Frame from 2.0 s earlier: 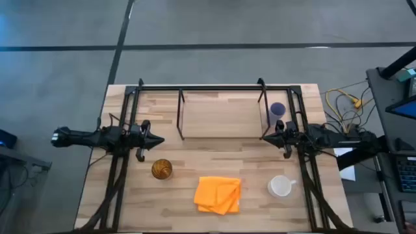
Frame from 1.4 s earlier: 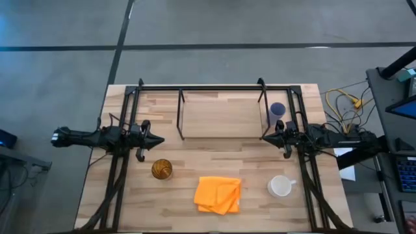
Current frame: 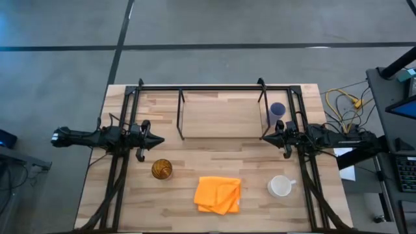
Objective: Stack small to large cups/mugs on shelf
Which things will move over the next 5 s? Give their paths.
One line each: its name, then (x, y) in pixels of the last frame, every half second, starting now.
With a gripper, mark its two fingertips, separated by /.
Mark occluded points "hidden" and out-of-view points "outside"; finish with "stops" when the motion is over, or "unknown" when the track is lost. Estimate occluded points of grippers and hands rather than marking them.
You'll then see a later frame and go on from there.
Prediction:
robot's left gripper: (165, 141)/(165, 141) (165, 141)/(165, 141) (165, 141)/(165, 141) (159, 132)/(159, 132) (156, 120)/(156, 120) (163, 103)/(163, 103) (199, 112)/(199, 112) (243, 147)/(243, 147) (263, 162)/(263, 162) (267, 164)/(267, 166) (269, 171)/(272, 176)
robot's right gripper: (263, 138)/(263, 138) (263, 138)/(262, 138) (263, 136)/(263, 136) (276, 126)/(276, 125) (279, 122)/(279, 122) (273, 114)/(273, 114) (279, 116)/(279, 116) (283, 117)/(283, 117) (282, 118)/(282, 118) (283, 121)/(283, 121) (284, 121)/(284, 121)

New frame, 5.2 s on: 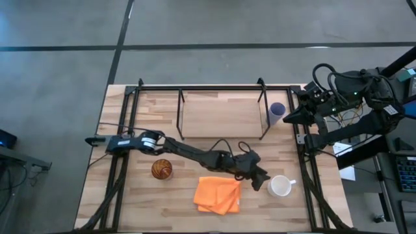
robot's left gripper: (268, 173)/(271, 177) (271, 174)/(274, 178) (266, 176)/(268, 180) (262, 165)/(263, 171) (225, 140)/(226, 147) (208, 129)/(210, 136) (218, 148)/(219, 154) (217, 152)/(218, 158) (214, 152)/(216, 158) (191, 160)/(194, 164) (170, 173)/(175, 177)
robot's right gripper: (284, 121)/(284, 121) (284, 121)/(284, 121) (283, 121)/(283, 121) (284, 124)/(284, 124) (286, 122)/(286, 122) (285, 128)/(285, 128) (283, 152)/(283, 152) (290, 156)/(290, 156) (295, 156)/(295, 156) stops

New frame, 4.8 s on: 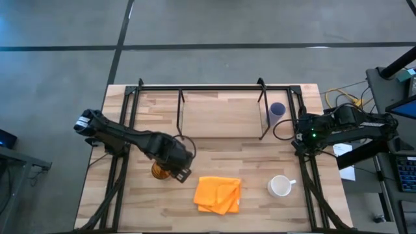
amber glass cup: (162, 170) (162, 170) (163, 170) (180, 164) (184, 161) (188, 158) (192, 155) stops
robot's left gripper: (173, 170)/(178, 174) (168, 173)/(173, 177) (173, 175)/(174, 176) (189, 169)/(189, 169) (195, 162)/(196, 162) (198, 159)/(200, 162) (209, 154)/(211, 157) (214, 146)/(216, 149) (214, 137)/(216, 140) (213, 130)/(215, 134) (210, 131)/(211, 134)
robot's right gripper: (296, 155)/(296, 155) (295, 154)/(295, 154) (294, 154)/(295, 154) (292, 153)/(292, 153) (290, 153)/(290, 153) (290, 153)/(290, 153) (296, 158)/(296, 158) (281, 161)/(281, 161) (257, 157)/(257, 157) (267, 133)/(267, 133) (276, 162)/(276, 162)

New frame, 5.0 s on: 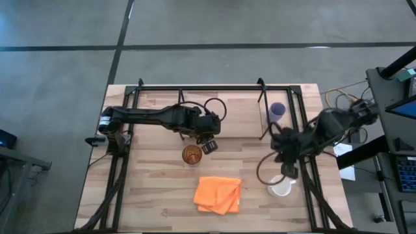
white mug: (280, 187) (280, 187) (280, 187) (280, 187) (280, 187) (280, 187) (269, 172) (250, 149) (232, 125) (219, 116) (210, 117)
robot's left gripper: (210, 131)/(211, 134) (209, 128)/(210, 132) (209, 128)/(210, 132) (209, 128)/(210, 132) (209, 128)/(210, 132) (209, 129)/(210, 132) (207, 127)/(208, 130) (202, 122)/(203, 125) (195, 122)/(196, 126) (190, 121)/(191, 125) (175, 109)/(177, 112)
robot's right gripper: (276, 162)/(276, 162) (286, 167)/(286, 167) (286, 172)/(286, 172) (286, 175)/(286, 174) (284, 178)/(285, 174) (281, 178)/(282, 175) (280, 176)/(280, 176) (257, 155)/(257, 155) (242, 111)/(242, 111) (222, 108)/(222, 108) (216, 109)/(216, 109)

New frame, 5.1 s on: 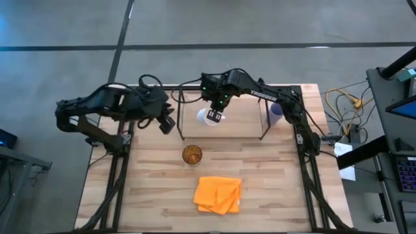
white mug: (208, 117) (209, 121) (207, 123) (202, 124) stops
robot's left gripper: (172, 105)/(174, 108) (172, 104)/(175, 107) (173, 105)/(175, 108) (173, 105)/(175, 108) (173, 105)/(175, 108) (173, 105)/(175, 108) (174, 107)/(174, 107) (176, 127)/(176, 127) (196, 148)/(196, 151) (198, 159)/(199, 162) (197, 160)/(198, 163)
robot's right gripper: (215, 108)/(215, 108) (214, 112)/(214, 112) (214, 114)/(214, 113) (212, 113)/(213, 111) (213, 109)/(213, 107) (233, 99)/(233, 99) (261, 109)/(261, 109) (281, 120)/(281, 120) (286, 126)/(286, 126) stops

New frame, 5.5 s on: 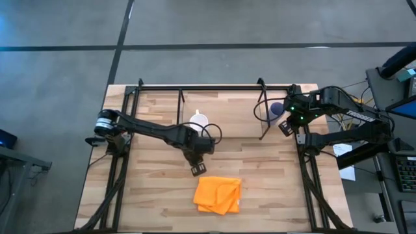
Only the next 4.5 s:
amber glass cup: (194, 155) (214, 131) (225, 118) (222, 123) (219, 122) (217, 123) (217, 123) (219, 123) stops
robot's left gripper: (199, 162)/(199, 162) (220, 145)/(220, 145) (225, 122)/(225, 122) (221, 127)/(221, 127) (220, 125)/(220, 125) (219, 126)/(219, 126) (220, 127)/(220, 127) (222, 126)/(222, 128) (222, 124)/(223, 126) (223, 117)/(223, 119)

